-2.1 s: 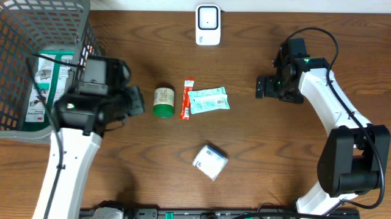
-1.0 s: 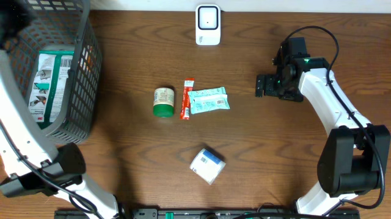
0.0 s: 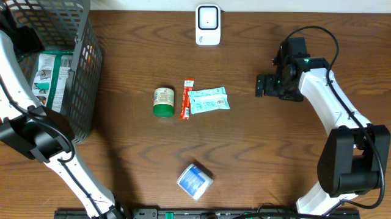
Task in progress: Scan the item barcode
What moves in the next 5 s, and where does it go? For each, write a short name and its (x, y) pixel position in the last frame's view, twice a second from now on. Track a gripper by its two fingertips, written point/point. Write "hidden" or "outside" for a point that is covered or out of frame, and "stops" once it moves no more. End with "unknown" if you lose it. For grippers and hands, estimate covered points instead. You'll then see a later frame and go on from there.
white tub with blue label: (195, 182) (187, 191) stops
small orange and white packet: (87, 58) (87, 58) (87, 58) (87, 58) (87, 58) (87, 58) (87, 58) (32, 12) (85, 11) (142, 43) (193, 79)
robot's left gripper: (18, 59)/(39, 50) (18, 60)/(39, 51) (35, 44)/(54, 32) (46, 50)/(66, 40) (56, 57)/(76, 50) (71, 60)/(90, 55) (80, 64)/(83, 63) (34, 23)/(38, 22) (74, 19)/(77, 18) (177, 71)/(180, 71) (213, 103)/(216, 104)

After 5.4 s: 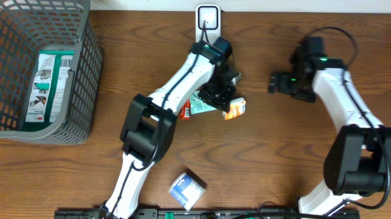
small orange and white packet: (234, 108) (248, 114) stops
robot's left gripper: (226, 110)/(228, 111) (230, 109)/(244, 114) (210, 72)/(228, 77) (125, 34)/(151, 35) (7, 33)/(37, 21) outside/(27, 47) (25, 76)/(52, 70) (40, 87)/(64, 82) (40, 86)/(64, 82) (32, 98)/(59, 91) (42, 106)/(68, 97)
robot's right gripper: (272, 89)/(299, 97) (284, 92)/(308, 104) (262, 95)/(286, 104) (232, 97)/(257, 103) (222, 102)/(249, 103) stops

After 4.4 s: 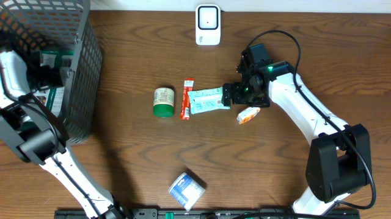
large green and white pouch: (50, 90) (50, 90) (54, 90) (55, 89) (56, 88) (59, 87) (61, 83) (27, 58) (39, 77) (58, 97) (58, 96)
robot's left gripper: (33, 94)/(61, 87) (38, 105)/(65, 97) (44, 106)/(70, 97) (38, 91)/(64, 83) (30, 99)/(58, 90) (51, 99)/(67, 93) (59, 94)/(60, 93) outside/(1, 45) outside outside/(1, 48) outside/(25, 53)

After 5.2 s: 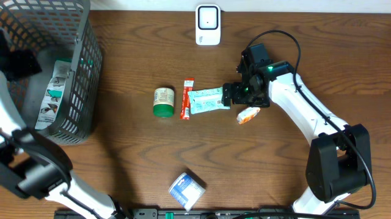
large green and white pouch: (57, 96) (57, 96) (64, 93) (68, 92) (68, 90) (53, 80) (20, 60) (23, 64) (29, 68) (32, 73) (29, 79)
gray plastic basket: (46, 71) (46, 71) (46, 71) (47, 71) (48, 71) (45, 71) (37, 69) stops
robot's left gripper: (13, 76)/(40, 66) (39, 96)/(63, 88) (57, 97)/(74, 87) (69, 94)/(78, 87) (76, 90)/(77, 89) (45, 61)/(45, 60) (1, 42)/(2, 41) outside (59, 36)/(60, 35) outside/(16, 23) outside/(16, 33)

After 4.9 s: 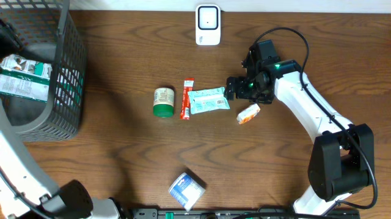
large green and white pouch: (29, 79) (29, 80) (29, 80) (29, 78) (29, 76) (29, 69) (29, 64) (29, 60) (30, 52) (31, 45) (32, 42)
robot's left gripper: outside/(15, 30) outside/(13, 50) (5, 94)/(18, 70) (13, 106)/(27, 83) (27, 106)/(39, 85) (42, 86)/(53, 71) (40, 85)/(53, 69) (33, 84)/(48, 68) (33, 71)/(47, 56) (37, 57)/(50, 45) (41, 51)/(58, 39)

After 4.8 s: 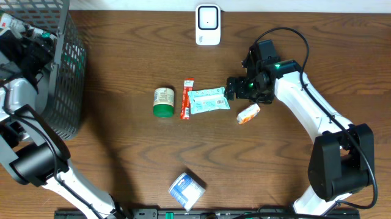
large green and white pouch: (32, 43) (32, 42) (28, 40) (23, 31) (18, 21) (86, 51) (155, 84) (172, 93) (173, 96) stops
robot's left gripper: (36, 53)/(51, 40) (47, 53)/(56, 46) (23, 42)/(23, 41) outside outside (92, 48)/(92, 48) (165, 89)/(166, 89) (175, 100)/(176, 100) (171, 99)/(172, 99) stops
robot's right gripper: (225, 95)/(251, 98) (225, 95)/(251, 98) (225, 95)/(251, 98) (225, 95)/(251, 98) (225, 95)/(251, 98) (227, 94)/(252, 97) (251, 90)/(276, 98) stops

